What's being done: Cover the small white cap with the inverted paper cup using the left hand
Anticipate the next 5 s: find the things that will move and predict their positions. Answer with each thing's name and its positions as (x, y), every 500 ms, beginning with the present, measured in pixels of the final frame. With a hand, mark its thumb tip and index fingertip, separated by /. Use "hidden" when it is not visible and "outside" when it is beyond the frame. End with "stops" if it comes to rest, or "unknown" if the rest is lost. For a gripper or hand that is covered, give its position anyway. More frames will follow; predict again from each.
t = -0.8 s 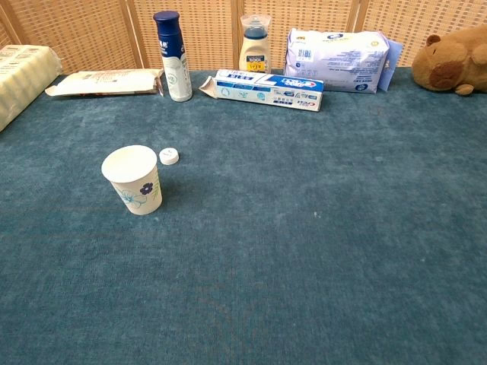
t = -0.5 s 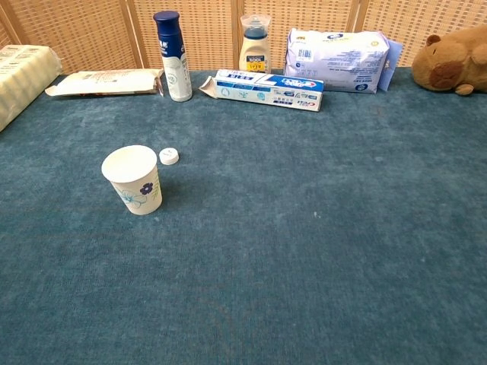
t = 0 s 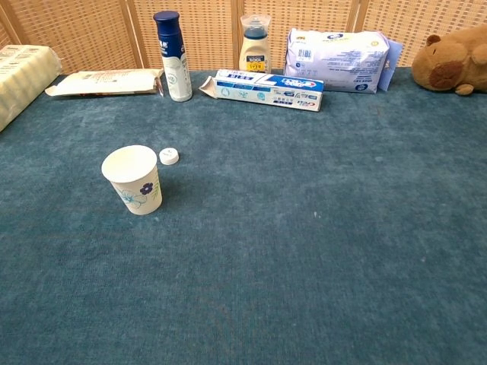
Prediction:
white floral paper cup: (134, 179) (134, 179) (134, 179) (134, 179) (133, 179) (138, 162) (131, 165) (113, 174) (113, 174) (113, 174) (108, 178)
left robot hand: outside (2, 188)/(70, 113) (99, 199)/(146, 132) (110, 201)/(152, 139) (117, 197)/(149, 153) (127, 181)/(142, 134) (119, 167)/(130, 126) (97, 123)/(106, 66) (87, 171)/(123, 116) (105, 191)/(138, 145) (114, 203)/(140, 169)

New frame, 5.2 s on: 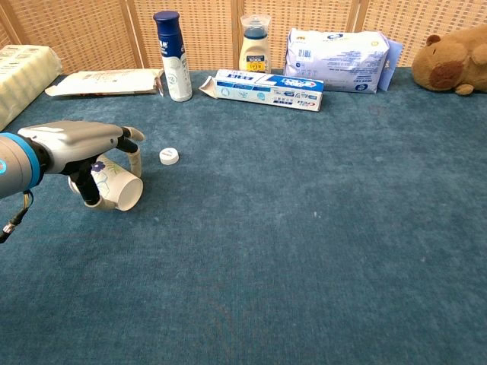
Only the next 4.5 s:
white floral paper cup: (105, 181) (100, 177) (113, 142) (131, 121) (149, 123) (162, 124) (156, 138) stops
left robot hand: (115, 205)/(137, 176) (110, 202)/(132, 171) (126, 150)/(138, 123) (140, 110)/(141, 94) (157, 109)/(157, 98) (171, 111)/(171, 100) (171, 107)/(174, 92) (154, 73)/(161, 59) (77, 104)/(93, 66) (5, 148)/(21, 91)

